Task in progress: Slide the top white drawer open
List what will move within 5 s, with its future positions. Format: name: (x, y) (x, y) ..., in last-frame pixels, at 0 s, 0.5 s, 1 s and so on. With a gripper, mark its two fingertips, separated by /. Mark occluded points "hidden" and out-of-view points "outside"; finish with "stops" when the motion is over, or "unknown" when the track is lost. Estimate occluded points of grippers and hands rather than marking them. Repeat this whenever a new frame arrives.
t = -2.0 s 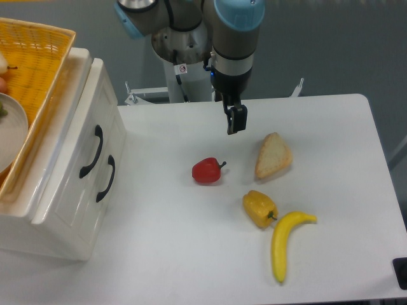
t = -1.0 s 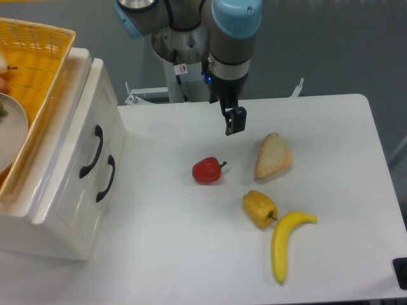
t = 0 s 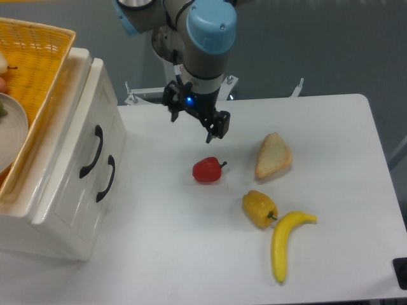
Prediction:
gripper: (207, 140)/(175, 121) (187, 148)/(151, 133) (168, 164)/(130, 153) (154, 168)/(116, 158) (144, 165)/(106, 155) (136, 162)/(99, 151) (133, 162)/(96, 150) (134, 162)/(97, 150) (135, 161)/(98, 149) (132, 161)/(96, 150) (130, 162)/(93, 150)

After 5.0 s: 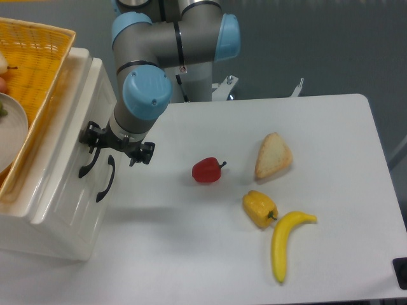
white drawer with black handle: (36, 144) (36, 144) (38, 144) (41, 145) (48, 146) (55, 146) (58, 146) (60, 146) (63, 147) (65, 147) (67, 147)
gripper: (130, 162)/(93, 150) (131, 164)/(95, 152) (134, 166)/(98, 154) (137, 166)/(101, 155) (144, 167)/(108, 155) (151, 167)/(115, 154) (153, 168)/(118, 155) (157, 168)/(121, 155) (158, 169)/(123, 155) (161, 170)/(126, 156) (162, 171)/(127, 156)

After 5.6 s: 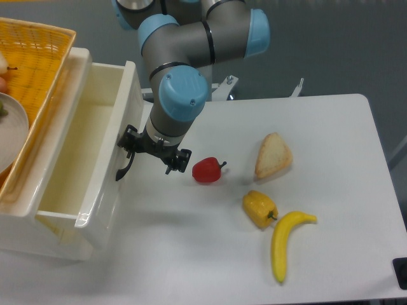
white drawer with black handle: (70, 147) (72, 147) (76, 147) (83, 147) (88, 147) (94, 146) (100, 146) (105, 147) (108, 149) stops
gripper: (167, 170)/(132, 155) (168, 170)/(132, 155) (172, 170)/(137, 155) (179, 170)/(144, 154) (186, 169)/(152, 153) (191, 168)/(156, 152) (197, 169)/(162, 153) (203, 170)/(168, 154) (206, 173)/(172, 157) (206, 171)/(171, 155) (207, 167)/(173, 152)

